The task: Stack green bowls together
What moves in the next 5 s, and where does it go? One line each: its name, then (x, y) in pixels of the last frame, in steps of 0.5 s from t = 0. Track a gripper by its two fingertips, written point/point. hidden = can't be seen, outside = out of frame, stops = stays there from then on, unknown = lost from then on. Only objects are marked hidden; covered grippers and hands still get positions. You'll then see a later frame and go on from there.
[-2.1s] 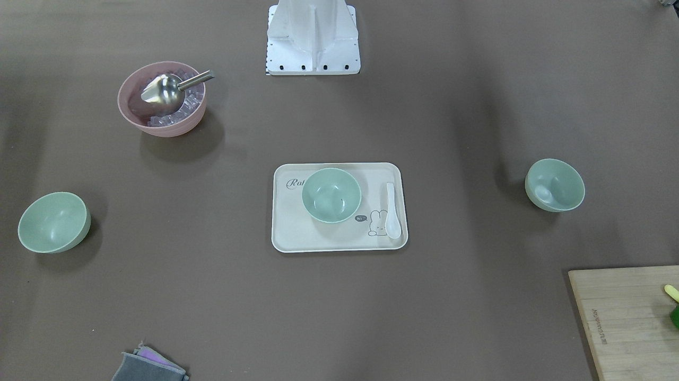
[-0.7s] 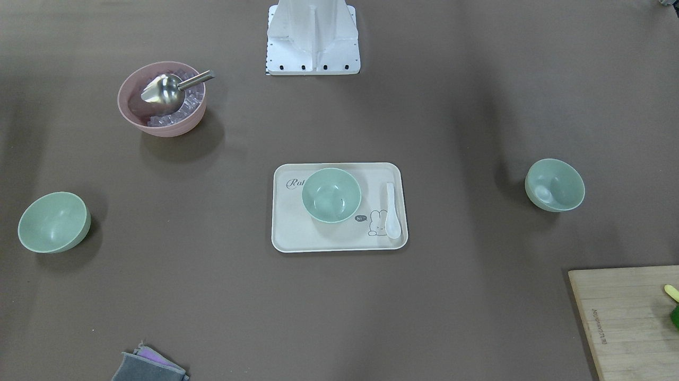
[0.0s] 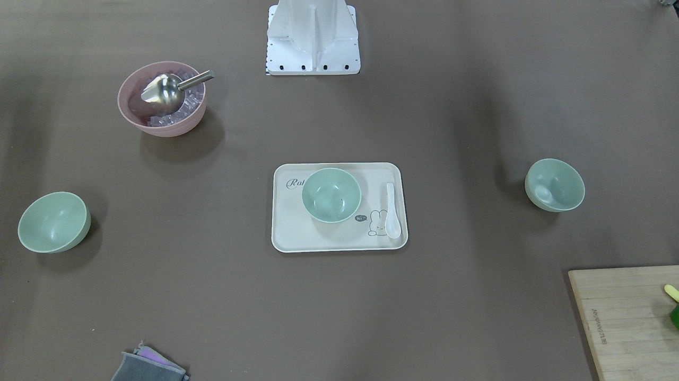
green bowl: (54, 222) (54, 222) (54, 222) (54, 222) (54, 222) (62, 222) (80, 222) (139, 217) (199, 211) (250, 205) (281, 198)
robot's left gripper: outside outside/(669, 156) (670, 176)/(632, 176) (667, 181)/(629, 181) (667, 182)/(629, 183) (667, 182)/(630, 183) (668, 185)/(631, 187) (622, 186)/(590, 185) (597, 185)/(574, 184) (588, 185)/(579, 184) (578, 183)/(578, 183)
robot's right gripper: outside outside (3, 202)/outside (38, 231)/outside (45, 231)/(12, 231) (38, 228)/(35, 228) (59, 222)/(57, 222) (142, 218)/(140, 218) (203, 209)/(201, 209) (242, 203)/(240, 203) (256, 199)/(254, 199)

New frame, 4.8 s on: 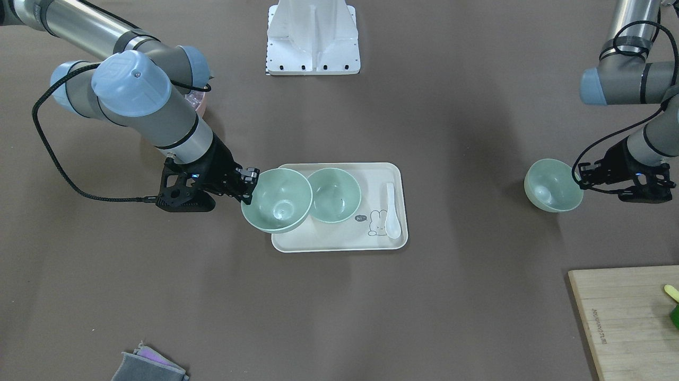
green bowl: (277, 200) (286, 197) (291, 196) (310, 190) (329, 184) (329, 189) stops
green bowl: (554, 185) (553, 185) (553, 185) (553, 185) (553, 185) (553, 185) (550, 185) (499, 186) (449, 187) (402, 184) (358, 181)
robot's left gripper: (583, 185)/(583, 185) (569, 181)/(569, 181) (587, 184)/(566, 182) (602, 186)/(572, 184) (602, 186)/(572, 184) (599, 186)/(571, 185) (585, 186)/(574, 186) (555, 188)/(553, 188) (487, 186)/(485, 186) (404, 175)/(403, 175) (377, 176)/(376, 176)
robot's right gripper: (251, 201)/(249, 201) (262, 198)/(260, 198) (271, 194)/(269, 194) (294, 181)/(292, 181) (304, 183)/(302, 183) (317, 183)/(299, 183) (313, 184)/(273, 183) (250, 195)/(211, 192) (124, 206)/(84, 205) (40, 199)/outside (0, 193)/outside

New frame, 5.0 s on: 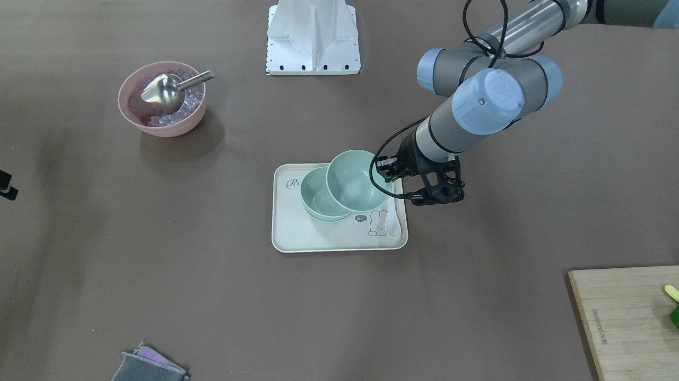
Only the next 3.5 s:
green bowl: (360, 181) (342, 178) (330, 179) (331, 184) stops
robot's left gripper: (379, 177)/(377, 177) (362, 173)/(361, 172) (370, 186)/(351, 185) (425, 178)/(387, 177) (585, 178)/(543, 170) outside/(674, 149) outside outside
robot's right gripper: (2, 193)/outside outside outside outside outside outside stops

